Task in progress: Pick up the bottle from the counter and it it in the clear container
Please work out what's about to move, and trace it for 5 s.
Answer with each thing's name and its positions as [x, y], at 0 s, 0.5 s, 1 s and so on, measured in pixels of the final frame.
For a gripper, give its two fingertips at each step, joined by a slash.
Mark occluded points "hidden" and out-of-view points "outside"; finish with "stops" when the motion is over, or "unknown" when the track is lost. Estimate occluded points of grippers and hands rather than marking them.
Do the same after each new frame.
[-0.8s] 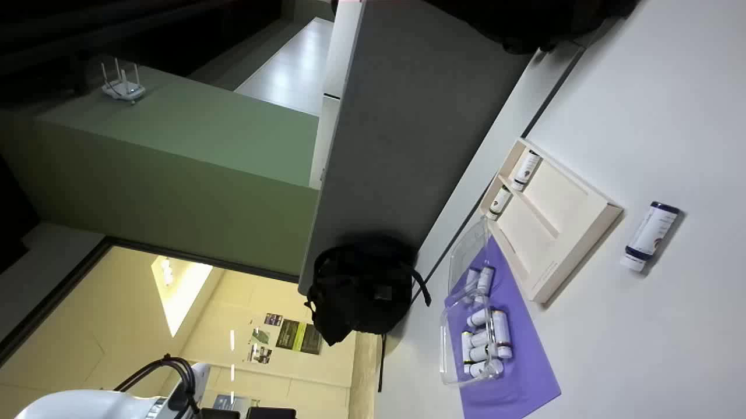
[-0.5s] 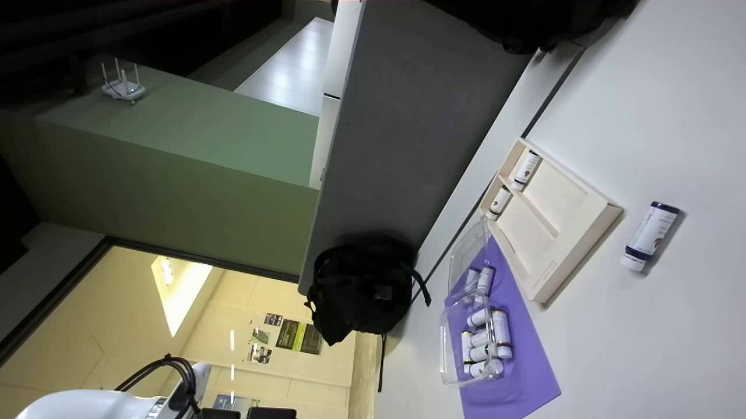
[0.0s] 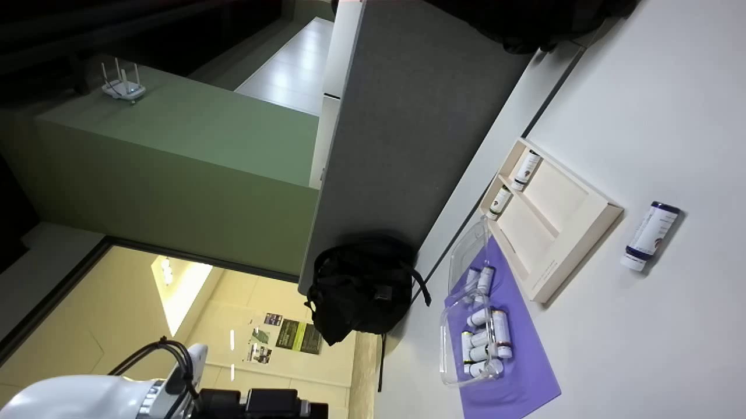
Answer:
white bottle with dark blue bands: [649, 237] [649, 237] [649, 237] [649, 237] [649, 237] [649, 237] [649, 237] [649, 237] [649, 237] hidden [667, 254]
black two-finger gripper: [326, 411]/[305, 418] [369, 349]/[340, 363] [388, 317]/[357, 332] [462, 294]/[425, 296] [547, 273]/[523, 261] [592, 267]/[595, 248] [626, 267]/[623, 246] [669, 267]/[656, 245] [721, 270]/[694, 248] [735, 273]/[701, 250] [708, 269]/[666, 244]

